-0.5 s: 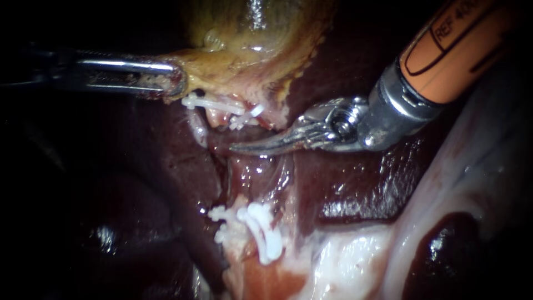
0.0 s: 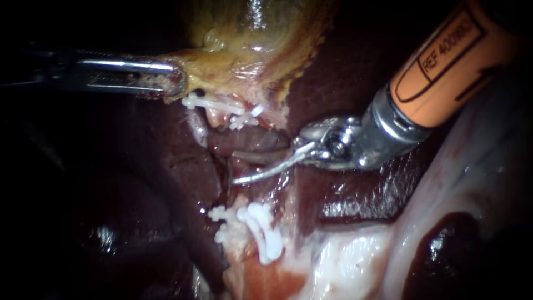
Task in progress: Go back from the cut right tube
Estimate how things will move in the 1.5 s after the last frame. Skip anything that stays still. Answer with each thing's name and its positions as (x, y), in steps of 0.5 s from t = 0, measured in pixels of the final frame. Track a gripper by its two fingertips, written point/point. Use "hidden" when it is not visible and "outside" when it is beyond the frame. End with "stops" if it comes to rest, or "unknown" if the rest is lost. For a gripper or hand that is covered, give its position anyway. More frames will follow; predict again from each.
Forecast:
left forceps gripper: (184, 76)/(182, 88) (183, 77)/(182, 89) (194, 83)/(192, 95) (214, 96)/(211, 108)
right scissors gripper: (233, 153)/(234, 182) (289, 155)/(290, 198) (327, 152)/(327, 198) (340, 150)/(340, 196)

